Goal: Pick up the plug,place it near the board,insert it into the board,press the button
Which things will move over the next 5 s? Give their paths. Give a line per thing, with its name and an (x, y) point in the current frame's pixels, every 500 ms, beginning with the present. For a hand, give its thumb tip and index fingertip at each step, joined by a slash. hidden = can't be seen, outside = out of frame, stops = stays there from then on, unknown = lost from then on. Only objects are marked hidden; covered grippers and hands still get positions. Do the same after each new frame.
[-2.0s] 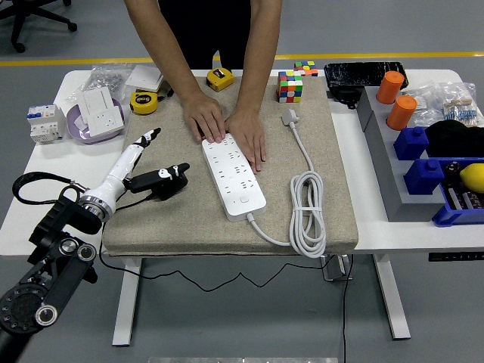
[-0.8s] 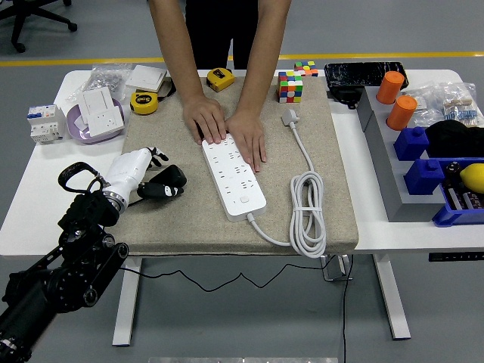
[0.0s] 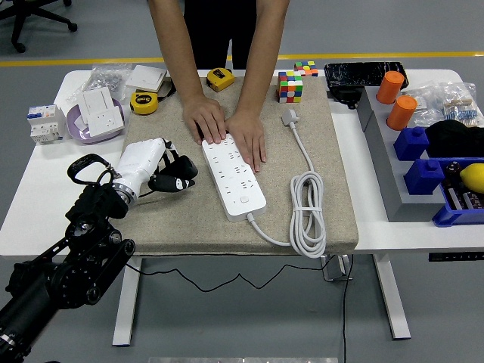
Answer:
black power adapter plug: (178, 172) (209, 170) (207, 171) (208, 171) (207, 172) (209, 172) (207, 172) stops
white and black robot hand: (194, 183)/(178, 159) (222, 183)/(210, 157) (220, 184)/(209, 157) (221, 184)/(211, 157) (220, 185)/(210, 159) (222, 186)/(213, 160) (221, 184)/(216, 160) (223, 187)/(221, 159) (229, 191)/(228, 151) (241, 123)/(222, 94) (216, 173)/(208, 157)

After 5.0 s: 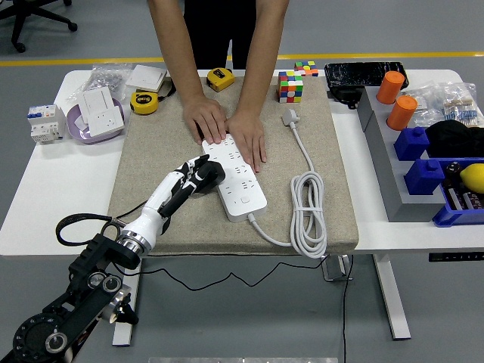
white and black robot hand: (216, 173)/(208, 157) (214, 182)/(203, 165) (226, 187)/(211, 166) (233, 186)/(218, 163) (243, 188)/(227, 162) (256, 194)/(240, 163) (260, 199)/(244, 164) (263, 192)/(247, 152) (244, 193)/(227, 156) (237, 197)/(217, 159) (244, 201)/(225, 162)

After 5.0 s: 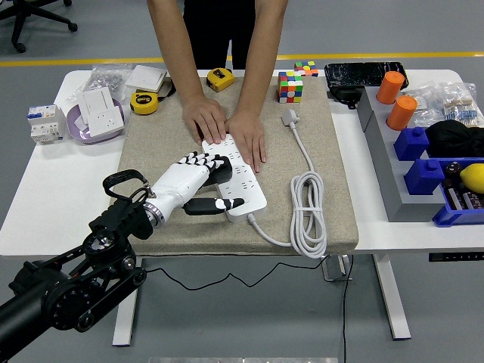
white and black robot hand: (244, 201)/(225, 162) (244, 203)/(226, 163) (253, 194)/(238, 157) (270, 202)/(262, 163) (255, 212)/(260, 184) (234, 217)/(245, 202) (231, 217)/(242, 201) (233, 216)/(244, 195) (236, 218)/(247, 198) (233, 218)/(244, 200) (231, 220)/(244, 201)

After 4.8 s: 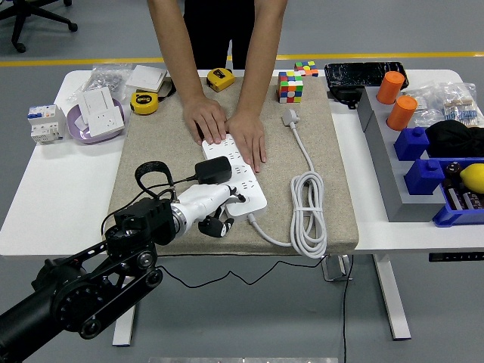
white and black robot hand: (231, 219)/(244, 200) (231, 221)/(244, 201) (260, 191)/(272, 170) (260, 156)/(253, 116) (244, 139)/(225, 98) (259, 187)/(255, 148) (248, 208)/(260, 176) (238, 215)/(252, 189) (233, 222)/(247, 199) (232, 223)/(247, 201) (253, 191)/(265, 160)

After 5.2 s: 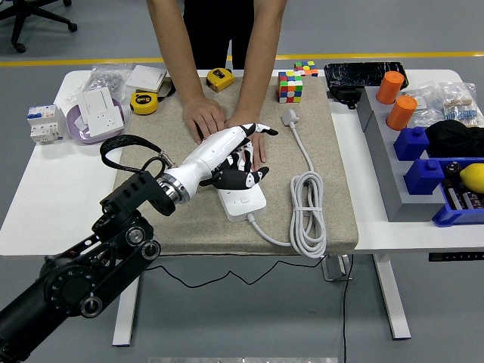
black power adapter plug: (213, 171) (213, 171) (213, 171) (212, 171) (212, 170) (215, 171) (215, 170) (206, 161) (179, 162) (171, 168) (161, 166)
white and black robot hand: (268, 169)/(277, 133) (253, 130)/(232, 89) (237, 172)/(218, 134) (229, 189)/(221, 153) (224, 182)/(214, 155) (226, 182)/(216, 157) (224, 181)/(214, 156) (217, 171)/(203, 148) (191, 172)/(177, 149) (183, 179)/(171, 156) (181, 168)/(164, 133)
human hand on the left: (222, 121)/(224, 138) (222, 121)/(224, 138) (222, 121)/(224, 138) (222, 121)/(224, 138) (222, 121)/(224, 138) (222, 121)/(224, 138) (222, 121)/(224, 138) (224, 120)/(224, 137) (223, 118)/(223, 134) (196, 29)/(195, 36) outside
human hand on the right: (226, 131)/(247, 163) (226, 131)/(247, 163) (226, 131)/(247, 163) (226, 131)/(247, 163) (226, 131)/(247, 163) (226, 131)/(248, 163) (226, 131)/(247, 163) (226, 130)/(247, 162) (226, 100)/(247, 120) outside outside

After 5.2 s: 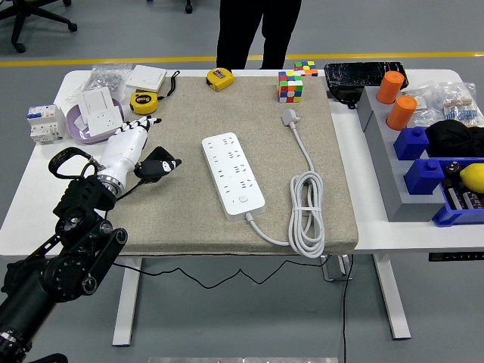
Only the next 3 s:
white and black robot hand: (180, 162)/(160, 120) (186, 132)/(141, 80) (107, 138)/(103, 105) (82, 158)/(95, 129) (93, 154)/(100, 136) (98, 153)/(104, 140) (98, 169)/(111, 144)

